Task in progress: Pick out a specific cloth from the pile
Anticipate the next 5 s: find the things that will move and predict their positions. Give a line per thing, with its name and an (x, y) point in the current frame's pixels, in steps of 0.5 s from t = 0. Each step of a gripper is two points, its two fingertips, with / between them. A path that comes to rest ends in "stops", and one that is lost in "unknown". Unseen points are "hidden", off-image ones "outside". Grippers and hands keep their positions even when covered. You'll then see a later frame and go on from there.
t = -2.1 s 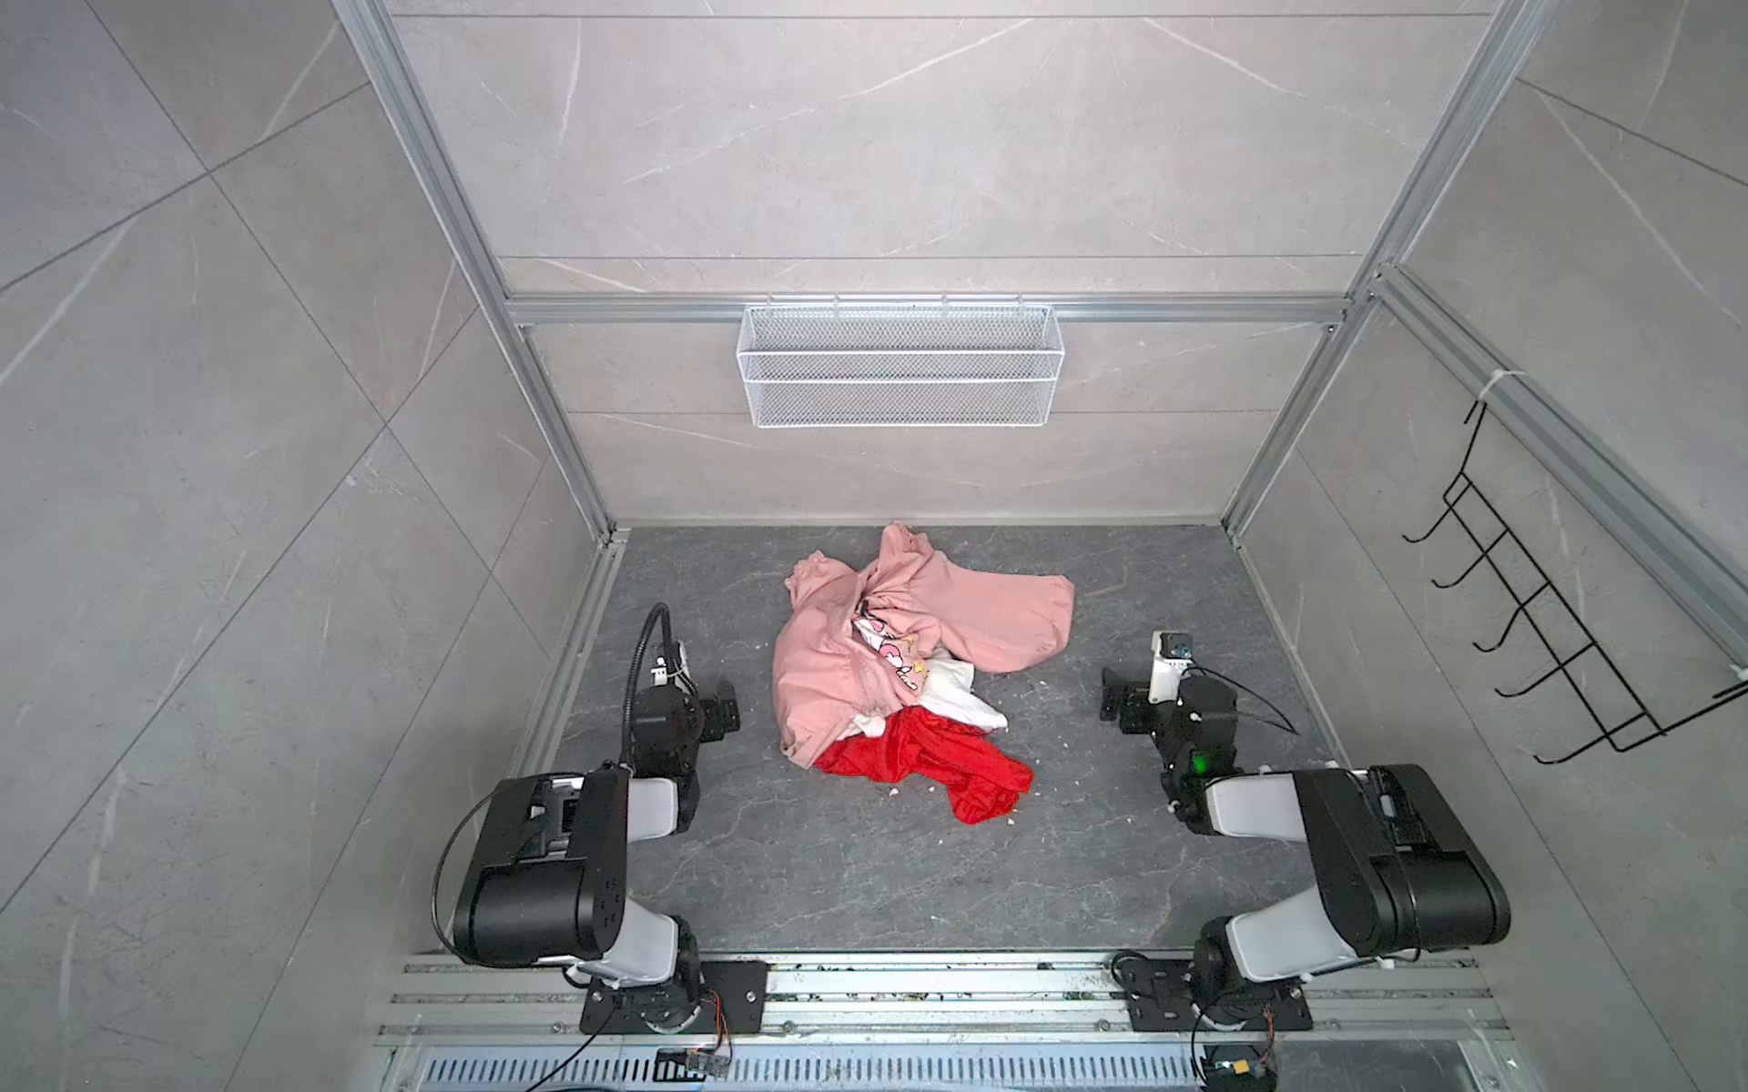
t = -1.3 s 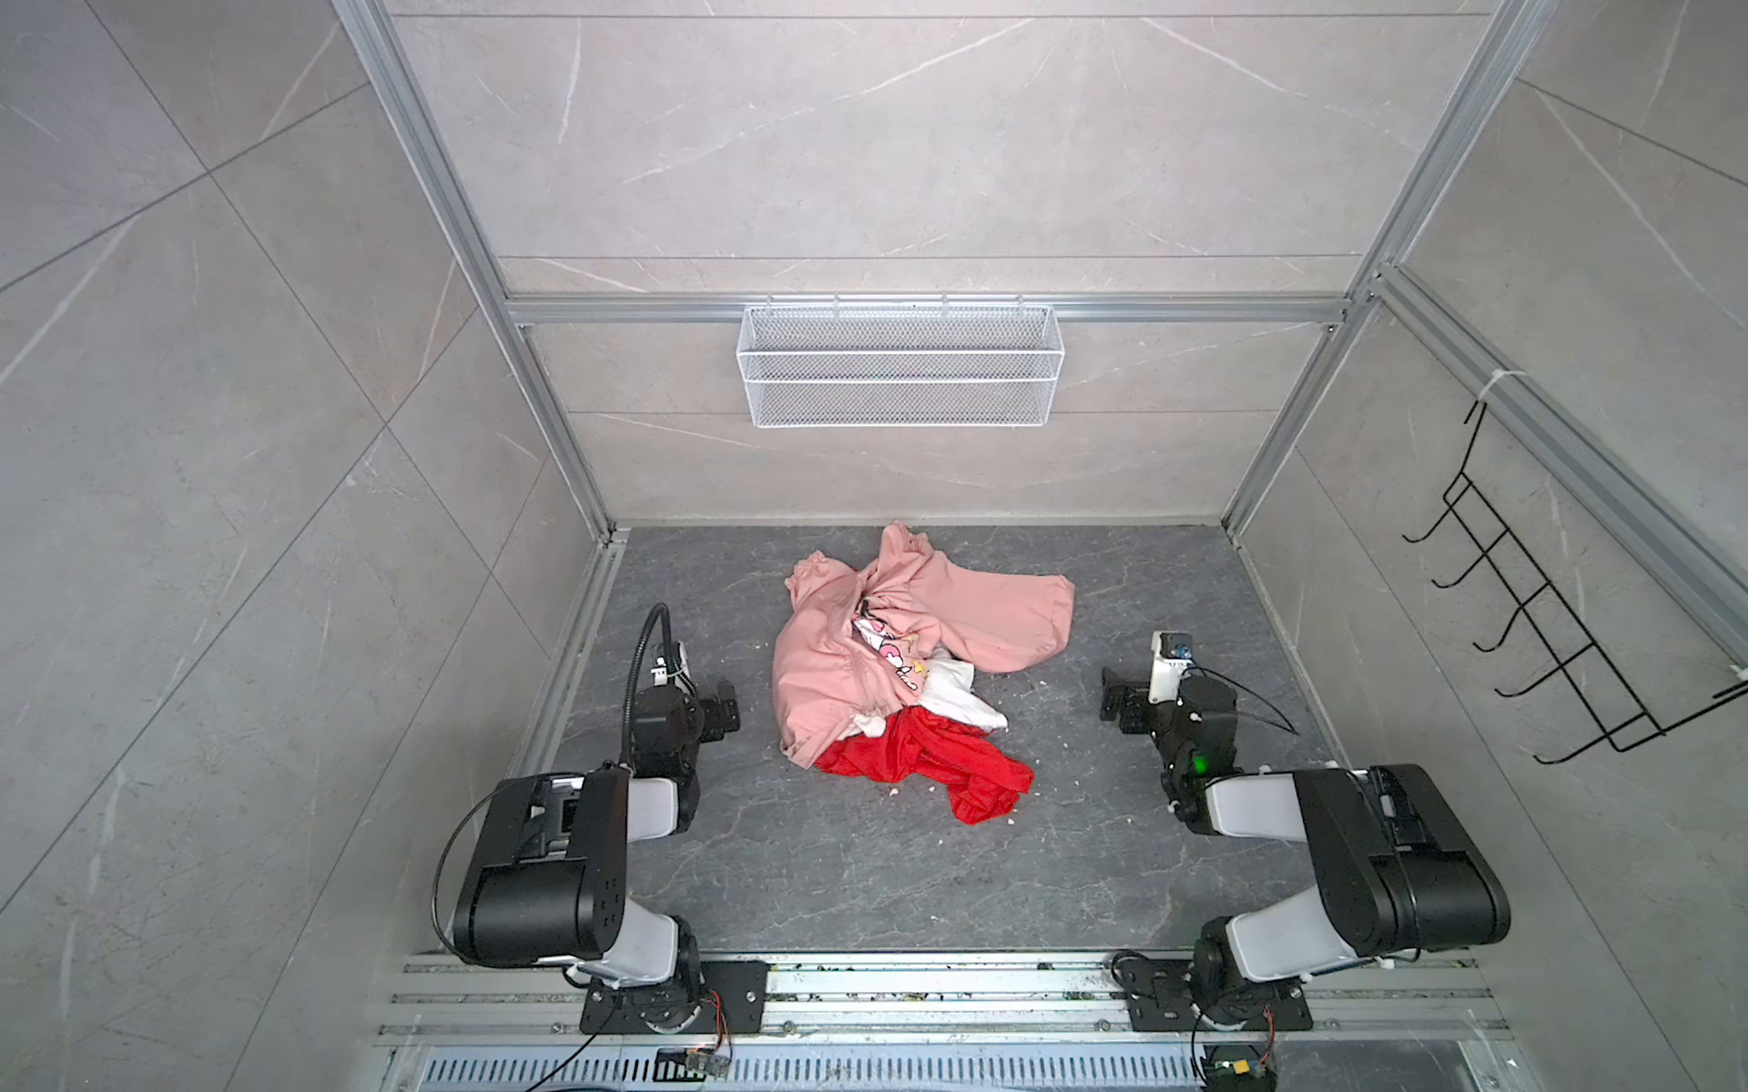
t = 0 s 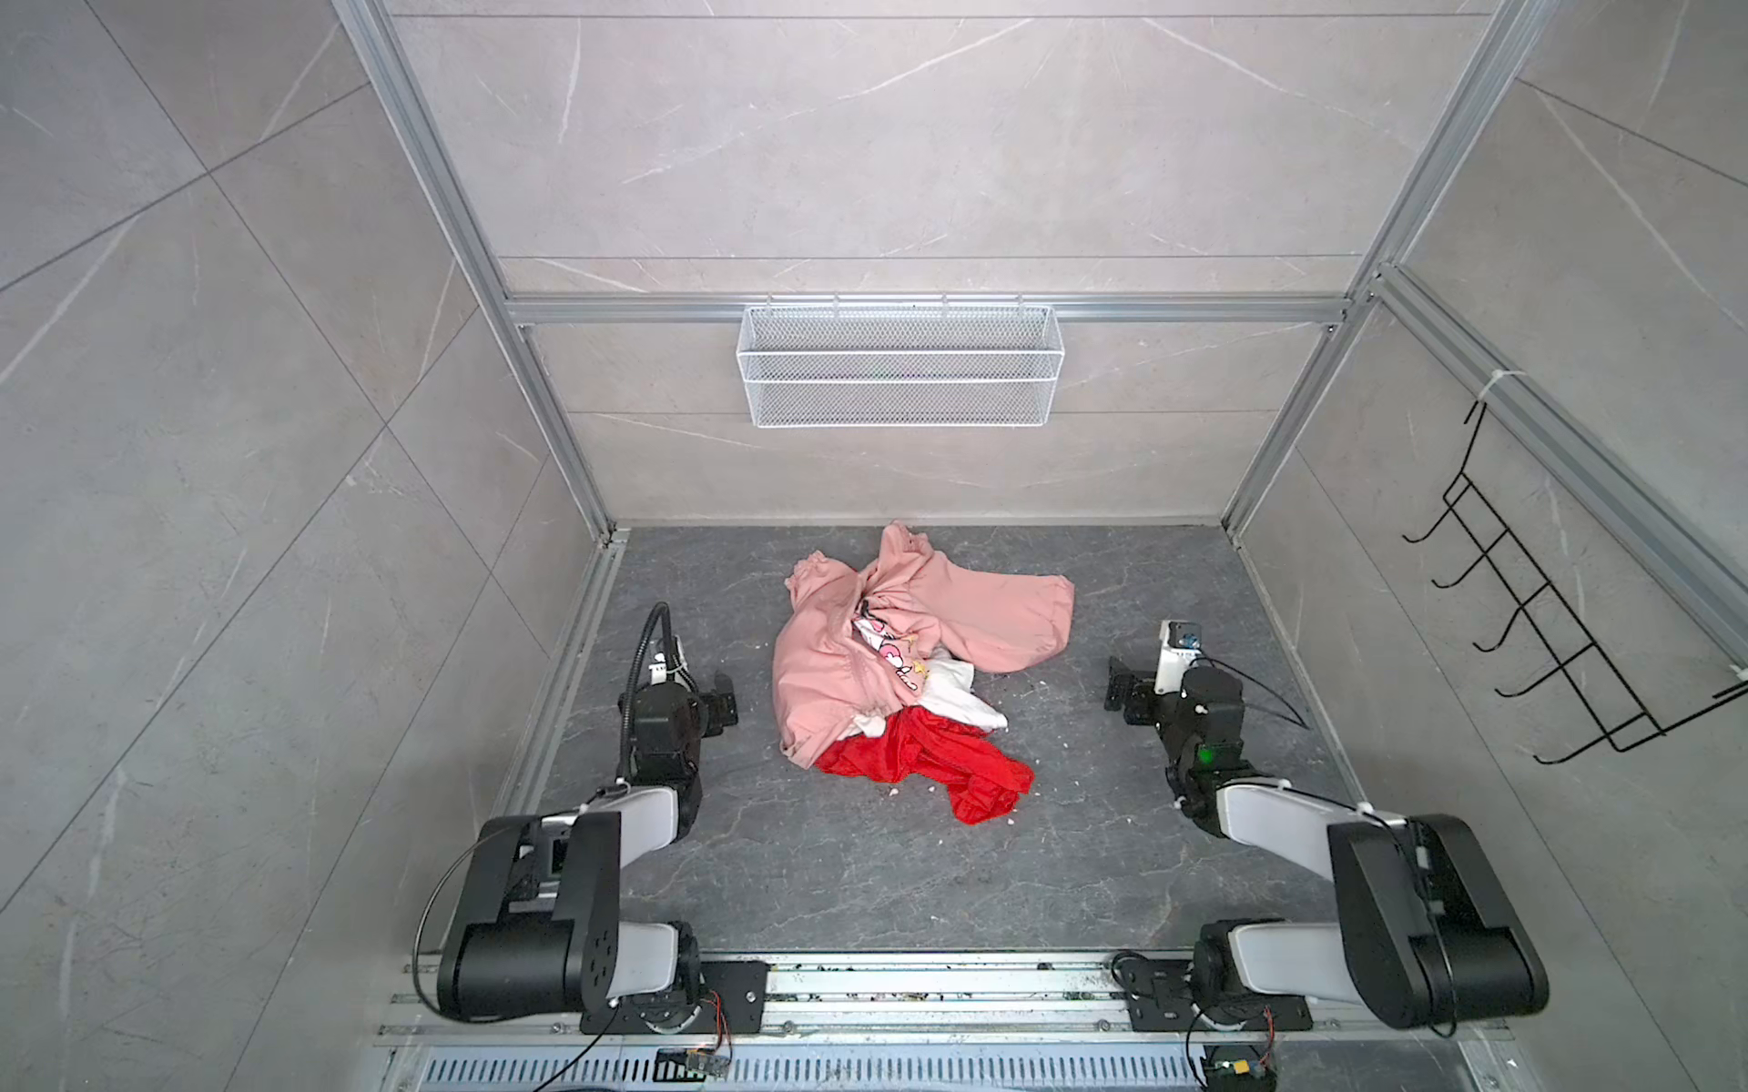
left gripper: (729, 685)/(732, 721) (735, 644)/(737, 682) (762, 682)/(765, 726) (800, 704)/(800, 748) (806, 704)/(806, 748) stops
right gripper: (1109, 704)/(1112, 663) (1073, 666)/(1076, 628) (1000, 784)/(986, 743) (948, 816)/(926, 784) (915, 784)/(896, 751) (919, 771)/(904, 748) (923, 759)/(912, 745) (929, 734)/(922, 723) (926, 710)/(921, 700) (920, 693)/(918, 685) (919, 684)/(916, 676)

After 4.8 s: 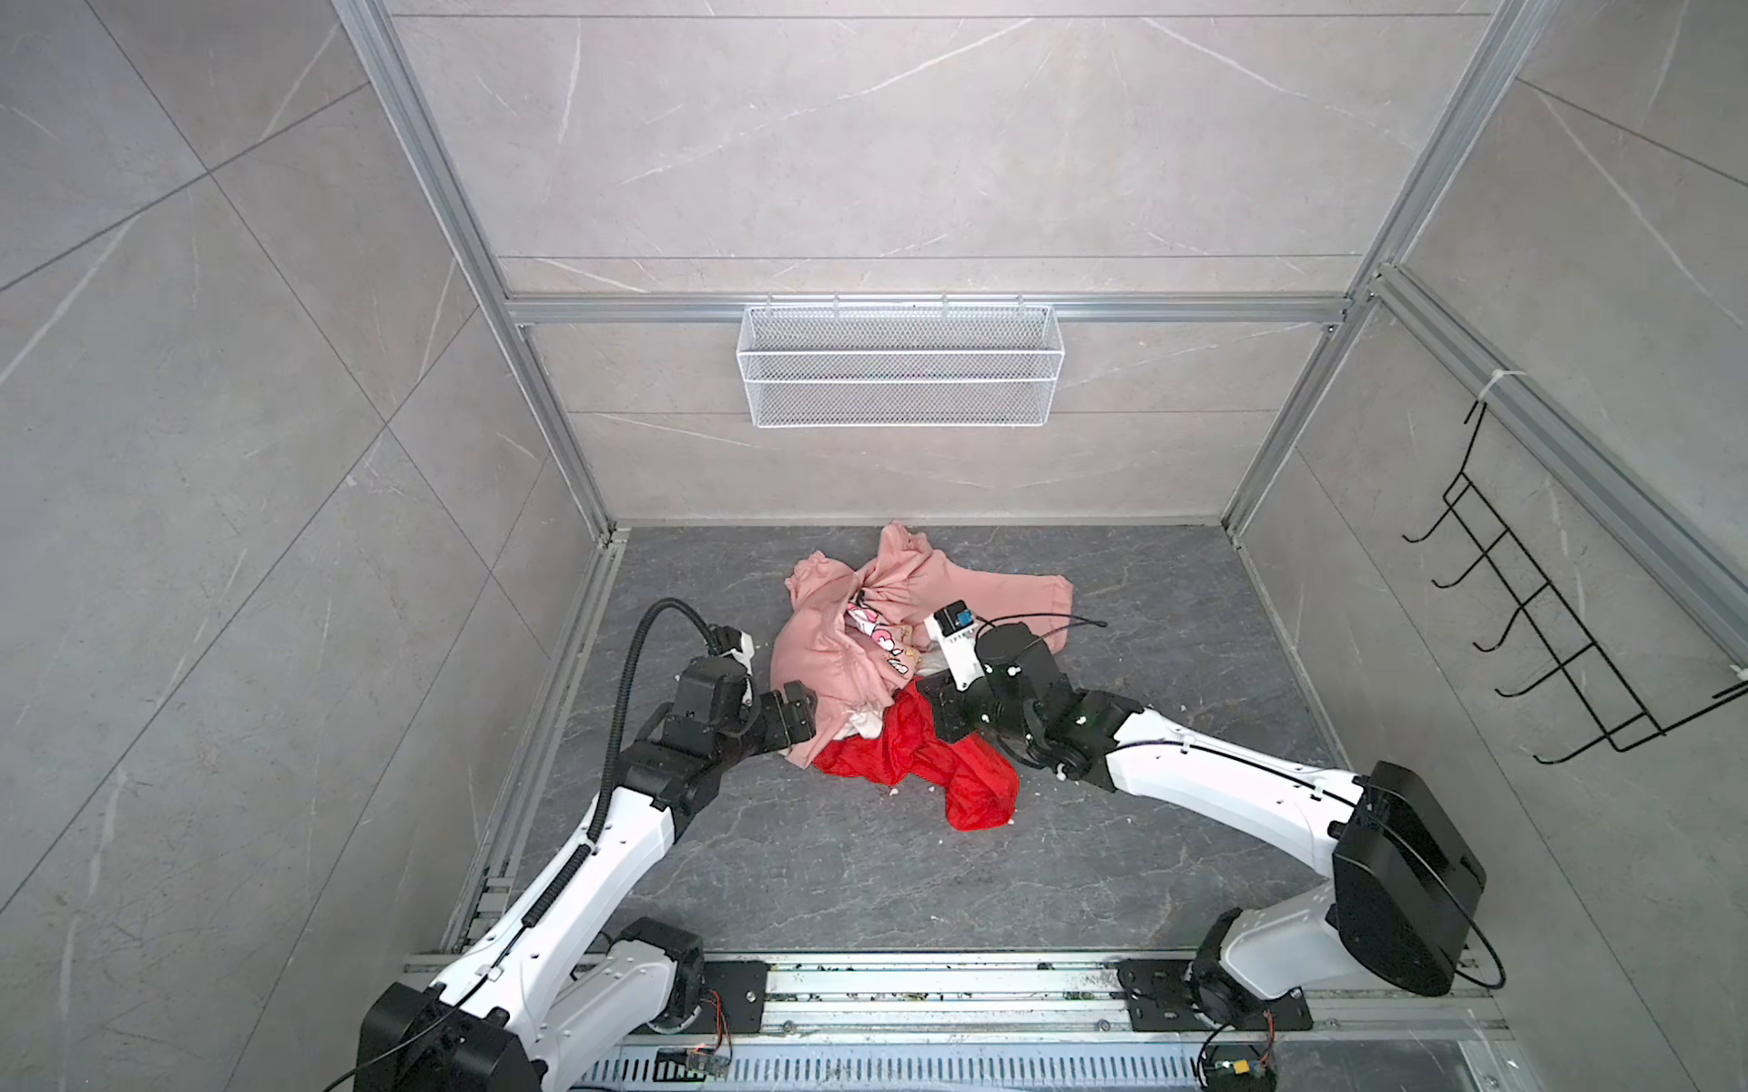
red cloth: (931, 756) (929, 756) (923, 749) (921, 737) (917, 721) (915, 703) (920, 688) (932, 673) (947, 655) (962, 636) (977, 618)
white cloth: (923, 696) (918, 693) (913, 691) (910, 688) (906, 685) (901, 676) (896, 670) (892, 671) (892, 682) (895, 705) (898, 727)
left gripper: (811, 696)/(811, 737) (811, 691)/(811, 734) (809, 683)/(809, 727) (808, 680)/(808, 724) (810, 680)/(810, 723) (814, 678)/(814, 722) (821, 677)/(820, 722) (825, 677)/(822, 723) (825, 672)/(830, 716) (826, 657)/(852, 693) (827, 643)/(875, 670)
right gripper: (920, 688)/(918, 680) (918, 680)/(915, 672) (918, 659)/(918, 651) (915, 642)/(915, 634) (918, 620)/(918, 612) (927, 599)/(927, 591) (934, 580)/(936, 572) (946, 557)/(949, 549) (963, 527)/(966, 519) (977, 487)/(980, 479) (991, 448)/(993, 439)

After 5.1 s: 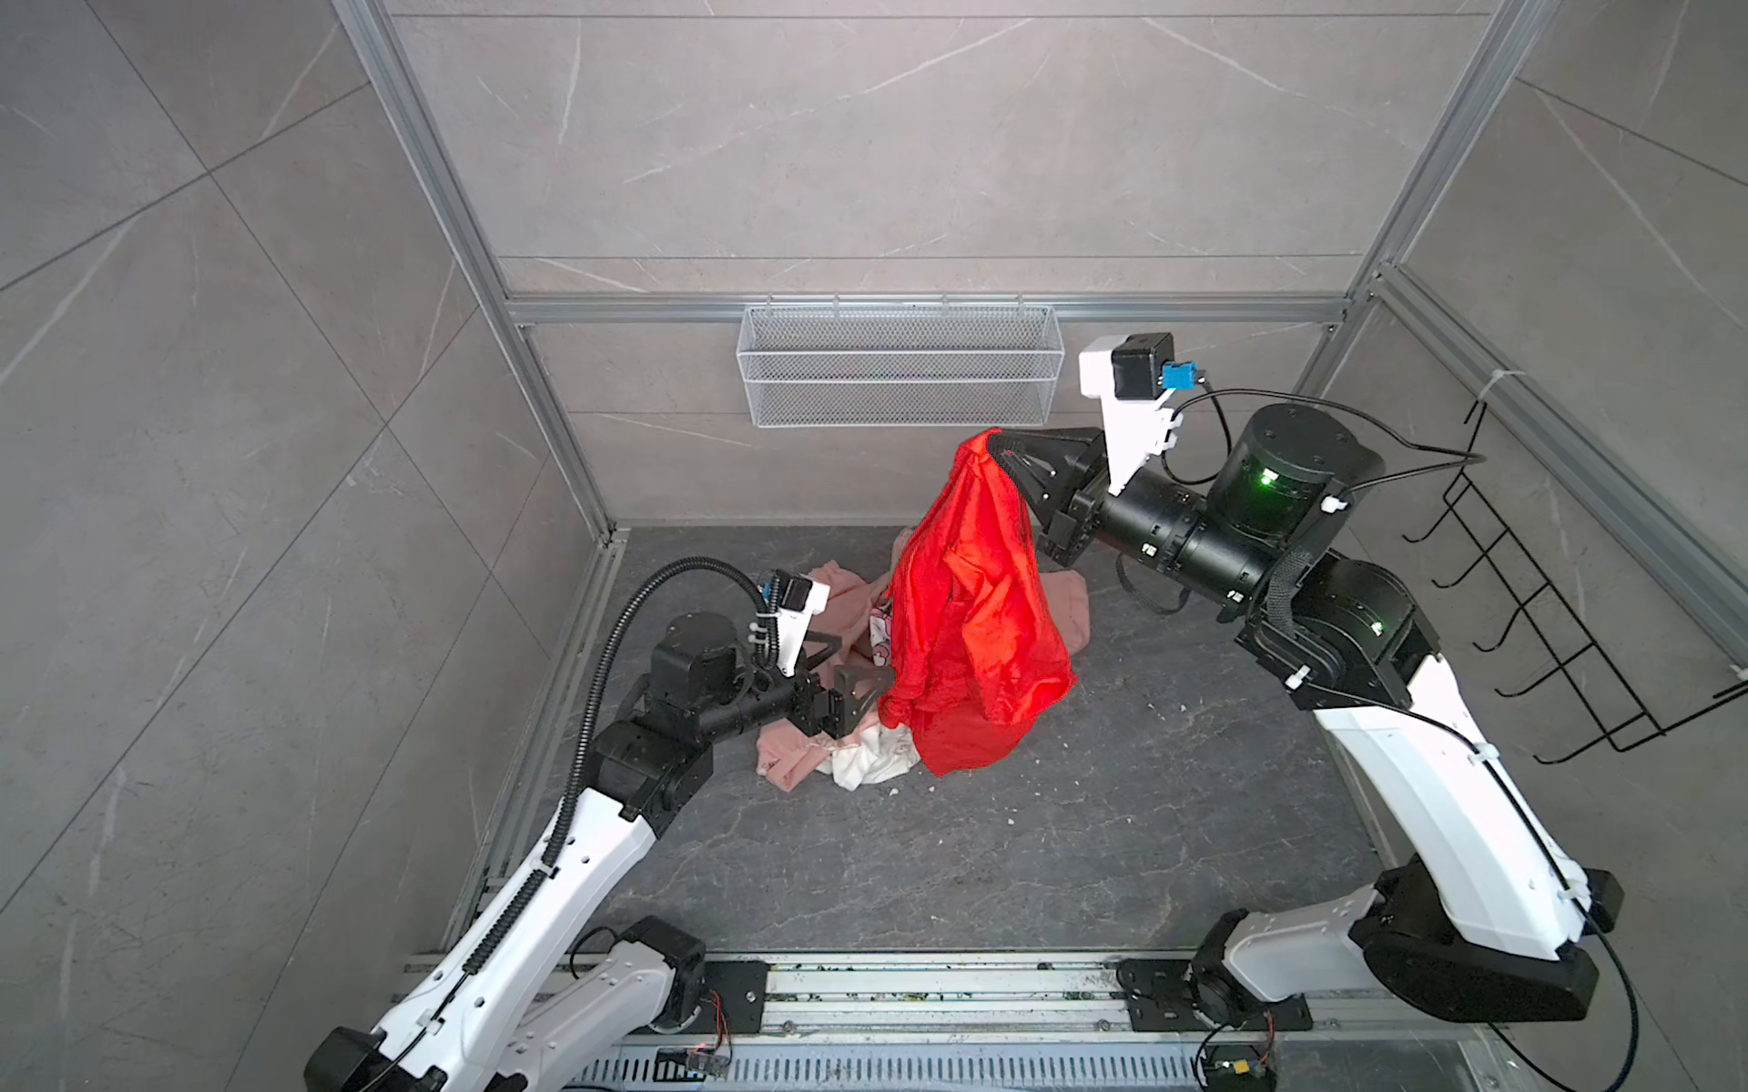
red cloth: (975, 614) (975, 609) (986, 606) (982, 602) (978, 598) (980, 581) (989, 567) (989, 562) (995, 551) (982, 573) (956, 599)
white cloth: (899, 729) (899, 729) (899, 729) (899, 729) (899, 729) (899, 732) (906, 741) (918, 752) stops
left gripper: (844, 642)/(890, 674) (893, 674)/(950, 704) (931, 682)/(975, 715) (947, 669)/(974, 697) (949, 667)/(958, 677) (942, 650)/(950, 658) (936, 628)/(944, 636) (931, 604)/(939, 613) (929, 572)/(937, 580) (926, 552)/(934, 560) (924, 550)/(933, 558)
right gripper: (986, 442)/(989, 434) (983, 437)/(986, 429) (983, 437)/(986, 429) (984, 436)/(987, 428) (987, 432)/(990, 424) (997, 420)/(1000, 412) (1017, 390)/(1019, 382) (1020, 388)/(1023, 380) (1043, 399)/(1045, 391) (1020, 468)/(1023, 460) (1001, 543)/(1003, 531)

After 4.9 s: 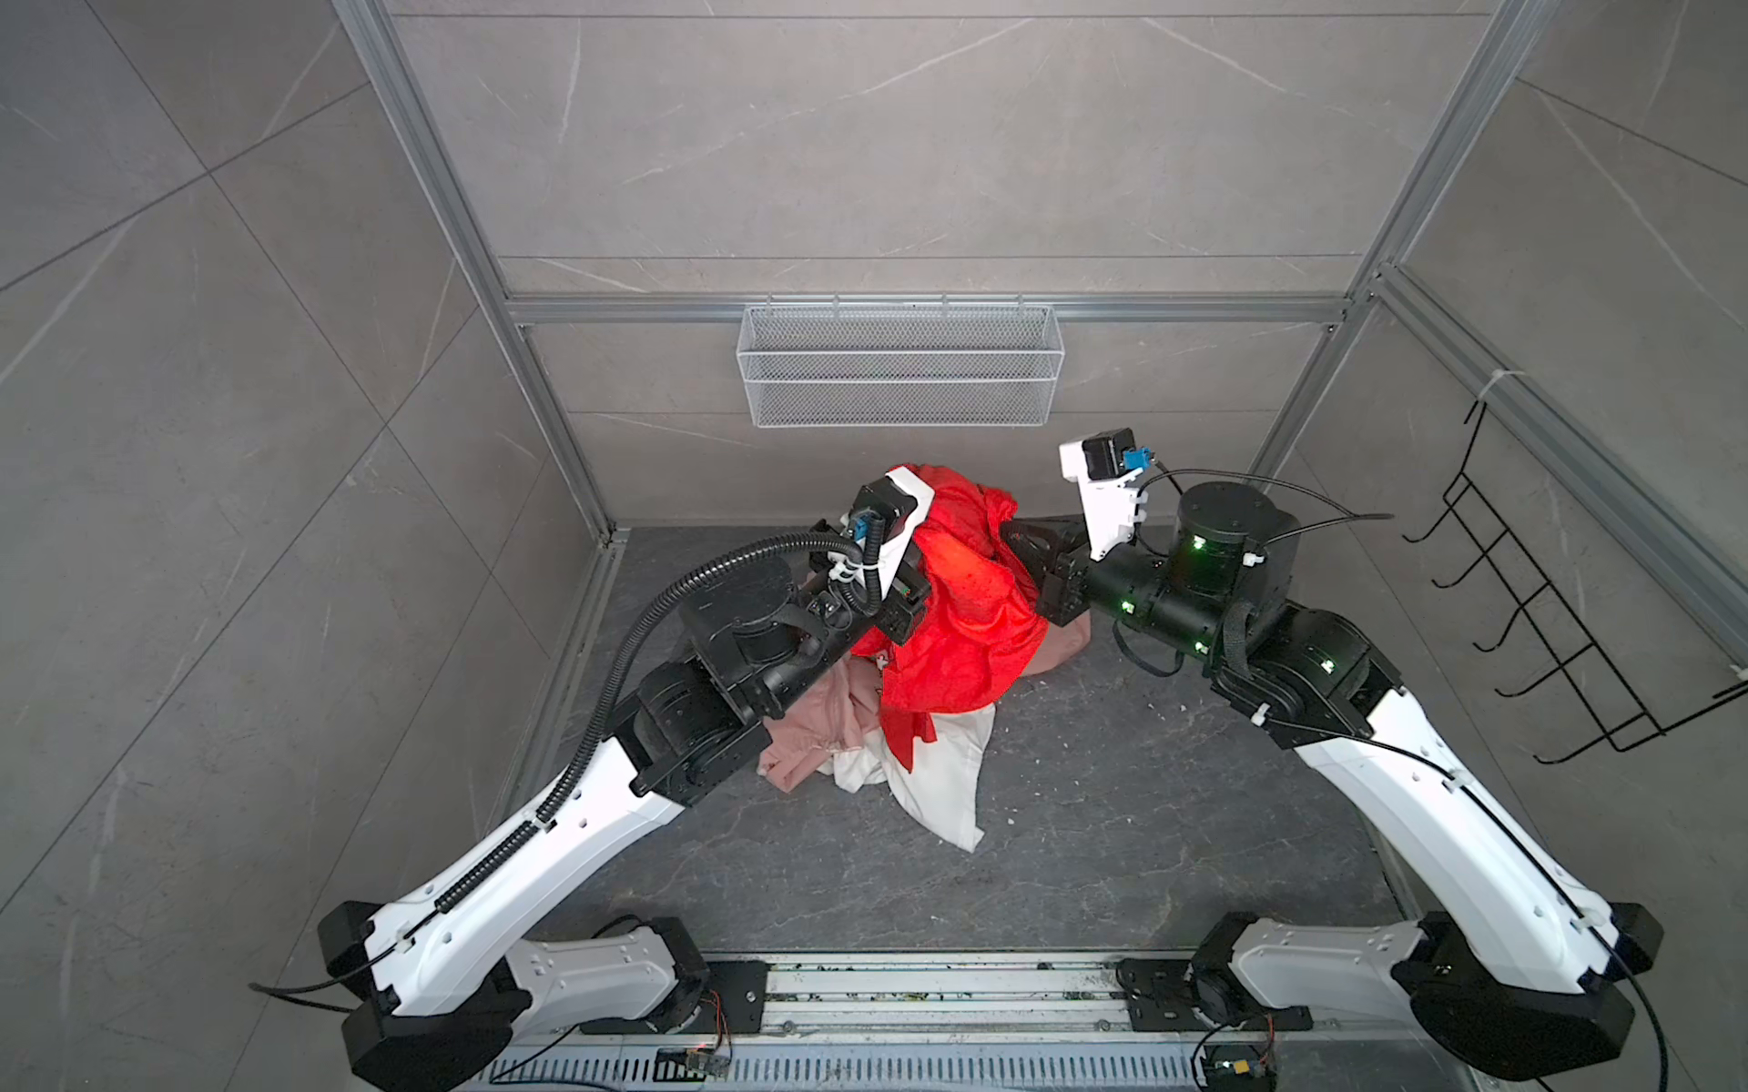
red cloth: (959, 598) (939, 603) (923, 603) (925, 599) (916, 589) (910, 581) (913, 575) (919, 565) (932, 560) (1000, 555) (1135, 589)
left gripper: (926, 551)/(934, 560) (914, 539)/(922, 548) (905, 533)/(913, 541) (904, 530)/(912, 538) (912, 526)/(921, 534) (921, 521)/(929, 529) (929, 516)/(937, 524) (937, 509)/(946, 519) (933, 492)/(954, 530) (923, 481)/(969, 543) (912, 496)/(986, 562)
right gripper: (1000, 535)/(1002, 524) (1012, 598)/(1007, 572) (1006, 646)/(1005, 607) (1010, 645)/(1059, 595) (970, 621)/(1019, 572) (931, 606)/(975, 560) (926, 610)/(968, 565) (922, 595)/(951, 568) (944, 590)/(960, 571) (1011, 582)/(1019, 571) (1139, 608)/(1147, 599)

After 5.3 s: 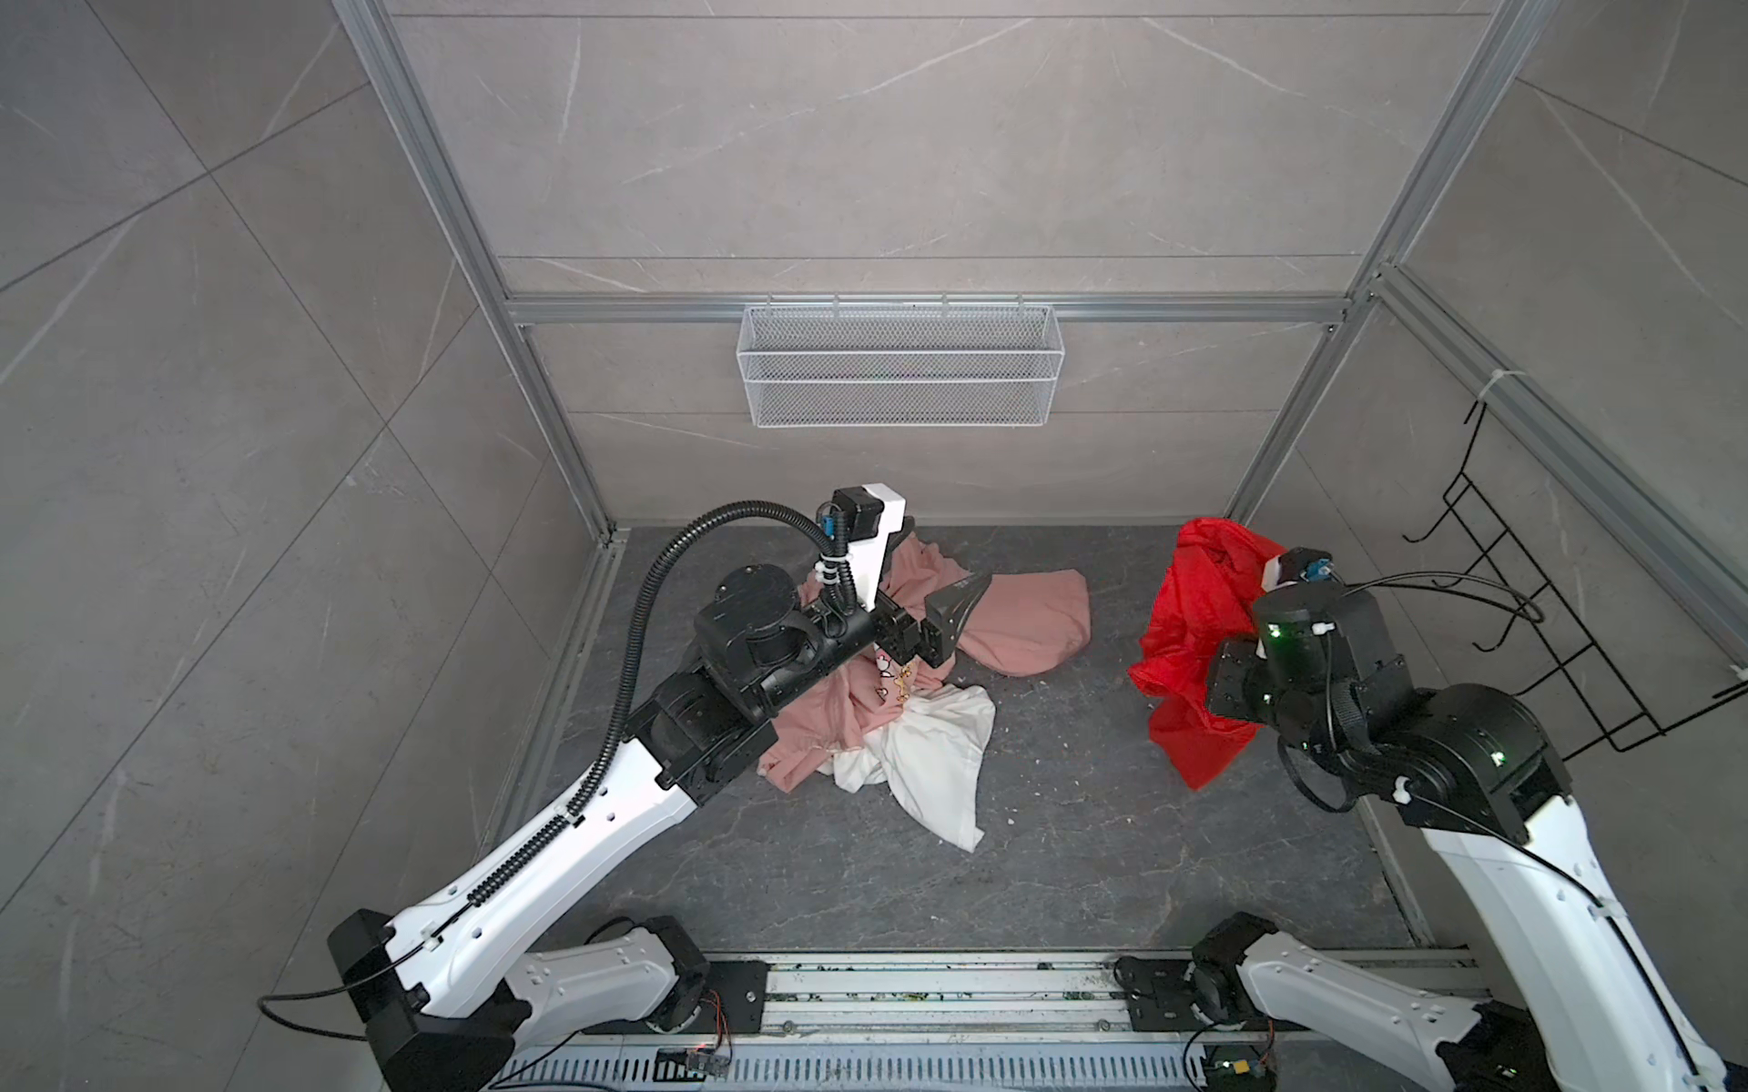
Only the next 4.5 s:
red cloth: (1210, 639) (1178, 735) (1153, 793) (1148, 801) stops
left gripper: (912, 521)/(989, 573) (905, 531)/(982, 580) (900, 530)/(976, 577) (894, 531)/(971, 576) (851, 552)/(907, 596) (752, 605)/(764, 647) (715, 638)/(723, 676) (713, 660)/(722, 699) (713, 667)/(724, 708) (717, 677)/(728, 718)
right gripper: (1215, 650)/(1224, 642) (1154, 728)/(1162, 720) (1115, 773)/(1125, 761) (1109, 754)/(1127, 721) (1123, 718)/(1144, 673) (1152, 694)/(1170, 659) (1153, 703)/(1174, 667) (1142, 711)/(1162, 669) (1123, 713)/(1138, 669) (1114, 705)/(1128, 662)

